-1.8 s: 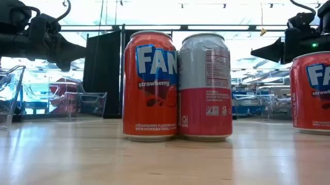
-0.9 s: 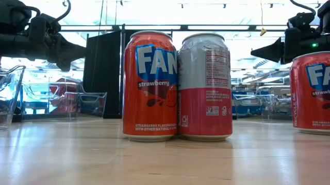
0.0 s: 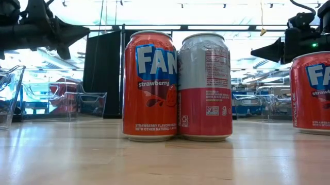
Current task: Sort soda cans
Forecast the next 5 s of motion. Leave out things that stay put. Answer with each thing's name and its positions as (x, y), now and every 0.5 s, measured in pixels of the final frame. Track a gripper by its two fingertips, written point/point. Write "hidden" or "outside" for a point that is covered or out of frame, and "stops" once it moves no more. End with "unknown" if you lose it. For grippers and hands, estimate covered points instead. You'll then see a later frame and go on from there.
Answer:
red Fanta can: hidden hidden hidden hidden hidden hidden hidden hidden (107, 59) (94, 72) (91, 91)
robot's left gripper: (90, 31)/(90, 31) (102, 33)/(102, 33) (138, 47)/(138, 46) (153, 66)/(155, 63) (152, 71)/(159, 67) (156, 81)/(165, 77) (161, 87)/(171, 84) (163, 84)/(171, 81) (126, 50)/(135, 45) (84, 61)/(97, 62) (87, 83)/(101, 81)

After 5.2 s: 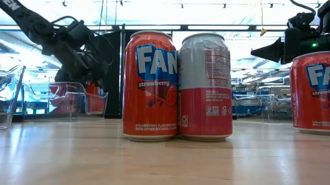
red Fanta can: (94, 97) (97, 100) (100, 102) stops
robot's left gripper: (89, 88)/(102, 86) (93, 92)/(110, 90) (97, 82)/(113, 79) (107, 58)/(115, 50) (112, 46)/(112, 46) (112, 49)/(112, 48) (112, 45)/(112, 45) (112, 46)/(112, 46) (111, 50)/(111, 50) (110, 54)/(110, 54) (110, 55)/(110, 54)
robot's right gripper: (251, 54)/(251, 54) (251, 54)/(251, 54) (251, 54)/(251, 54) (251, 54)/(251, 54) (251, 49)/(251, 49) (256, 27)/(256, 27) (239, 40)/(240, 42) (201, 46)/(206, 51) (165, 59)/(175, 63) (157, 83)/(167, 85) (158, 92)/(167, 94)

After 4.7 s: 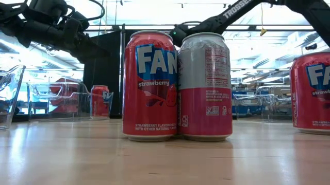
pink and white can: hidden hidden hidden hidden (247, 89) (233, 88) (243, 100) (246, 103) stops
clear plastic bin: (268, 104) (268, 104) (268, 104) (268, 104) (268, 104) (254, 104) (258, 104) stops
robot's right gripper: (157, 89)/(167, 91) (158, 92)/(166, 94) (181, 57)/(189, 59) (228, 55)/(239, 56) (236, 79)/(249, 79) (227, 78)/(238, 79) (235, 91)/(248, 91) (235, 93)/(250, 93) (226, 76)/(239, 76) (186, 63)/(194, 69) (181, 91)/(191, 92)

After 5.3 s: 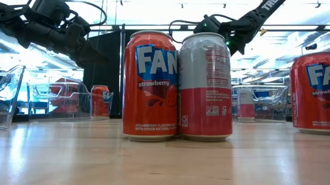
green Sprite can: hidden hidden (108, 98) (105, 98) (105, 98) (105, 98) (105, 98) (105, 98) (105, 98) (105, 98) (105, 92)
robot's left gripper: (109, 60)/(109, 60) (110, 59)/(110, 59) (109, 59)/(109, 59) (108, 59)/(108, 59) (109, 58)/(108, 58) (106, 47)/(106, 47) (100, 51)/(100, 50) (106, 64)/(103, 57) (106, 71)/(102, 62) (106, 84)/(103, 77) (109, 90)/(105, 86)
robot's right gripper: (176, 89)/(183, 91) (132, 66)/(141, 71) (98, 81)/(108, 85) (93, 83)/(107, 88) (100, 56)/(112, 64) (140, 65)/(141, 65) (157, 65)/(158, 65) stops

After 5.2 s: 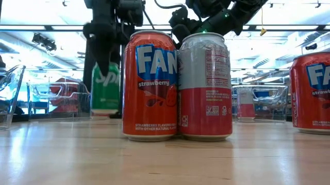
green Sprite can: (105, 88) (64, 46) (27, 45) (54, 81) (110, 84) (132, 91) hidden hidden hidden hidden hidden
clear plastic bin: (4, 97) (4, 97) (8, 97) (28, 95) (67, 93) (115, 97) (133, 99) (134, 99) stops
robot's left gripper: (108, 79)/(104, 74) (77, 40)/(68, 27) (15, 42)/outside (68, 73)/(60, 70) (114, 71)/(115, 69) (137, 83)/(139, 84) (146, 85)/(150, 84) (146, 90)/(148, 89) (151, 83)/(153, 81) (144, 66)/(144, 65) (108, 60)/(108, 60)
robot's right gripper: (159, 68)/(159, 68) (159, 69)/(159, 69) (160, 70)/(160, 70) (160, 70)/(160, 70) (167, 71)/(167, 71) (174, 65)/(174, 65) (175, 66)/(175, 66) (162, 68)/(162, 68) (163, 70)/(163, 70) (167, 67)/(167, 67) (168, 68)/(168, 68)

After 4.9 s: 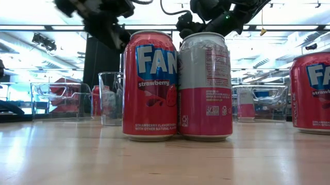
clear plastic bin: (135, 99) (143, 100) (154, 100) hidden hidden hidden hidden hidden hidden hidden hidden
robot's left gripper: (115, 53)/(115, 52) (117, 85)/(117, 85) (137, 82)/(137, 82) (137, 58)/(137, 57) (133, 57)/(133, 57) (132, 58)/(132, 58) (132, 58)/(132, 58) (132, 59)/(132, 59) (133, 61)/(133, 61) (125, 48)/(125, 48) (120, 46)/(120, 45)
robot's right gripper: (168, 68)/(168, 68) (169, 67)/(169, 67) (172, 62)/(172, 62) (182, 45)/(178, 55) (179, 41)/(176, 58) (177, 54)/(173, 72) (172, 67)/(173, 78) (178, 56)/(176, 68) (177, 79)/(176, 86) (153, 41)/(157, 48) (151, 52)/(157, 55)

